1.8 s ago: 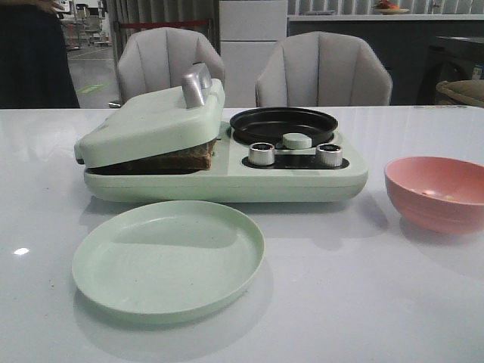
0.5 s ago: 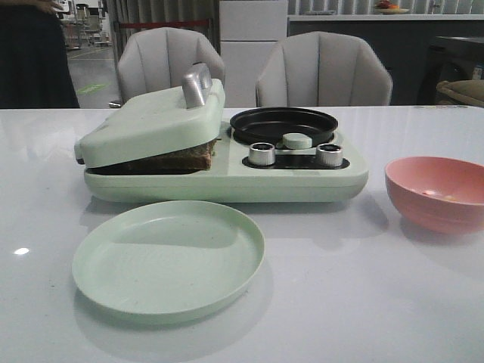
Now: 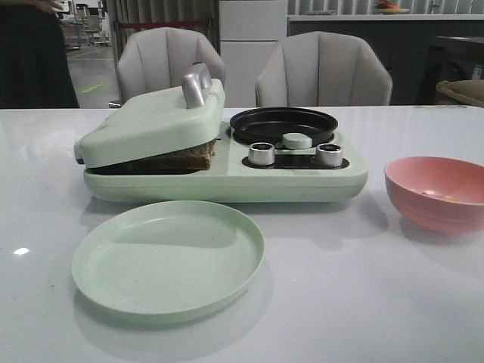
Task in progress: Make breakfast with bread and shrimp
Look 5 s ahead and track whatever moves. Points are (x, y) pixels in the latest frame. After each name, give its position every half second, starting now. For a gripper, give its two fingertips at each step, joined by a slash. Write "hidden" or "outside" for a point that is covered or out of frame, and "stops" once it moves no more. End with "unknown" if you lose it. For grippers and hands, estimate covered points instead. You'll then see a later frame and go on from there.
pink bowl: (441, 194) (441, 194) (441, 194) (441, 194) (441, 194) (441, 192) (439, 185) (435, 157) (373, 94) (314, 62) (304, 56)
orange shrimp: (439, 200) (439, 200) (439, 200) (439, 200) (439, 200) (439, 198) (439, 191) (434, 162) (367, 102) (306, 80) (298, 83)
robot's right gripper: outside outside outside outside outside (474, 168)/outside (479, 194)/outside (473, 171)/outside (398, 82)/(412, 86) (335, 64)/(347, 67) (326, 48)/(337, 47)

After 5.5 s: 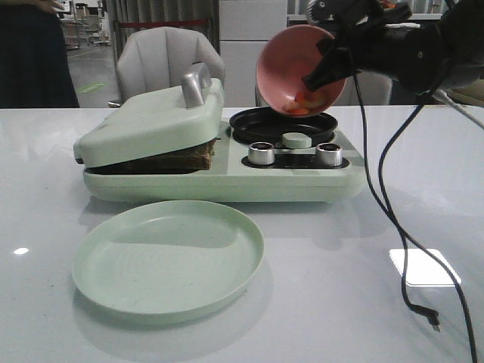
pink bowl: (301, 71) (288, 48) (287, 44) (303, 47) (342, 47) (402, 87) (442, 167) (443, 187) stops
orange shrimp: (304, 103) (296, 117) (296, 127) (298, 131) stops
robot's right gripper: (322, 44)/(332, 37) outside (299, 19)/(307, 7) (325, 33)/(337, 32) (372, 37)/(385, 39) (432, 96)/(447, 100) outside (475, 193)/outside (469, 153)/outside (445, 25)/outside outside

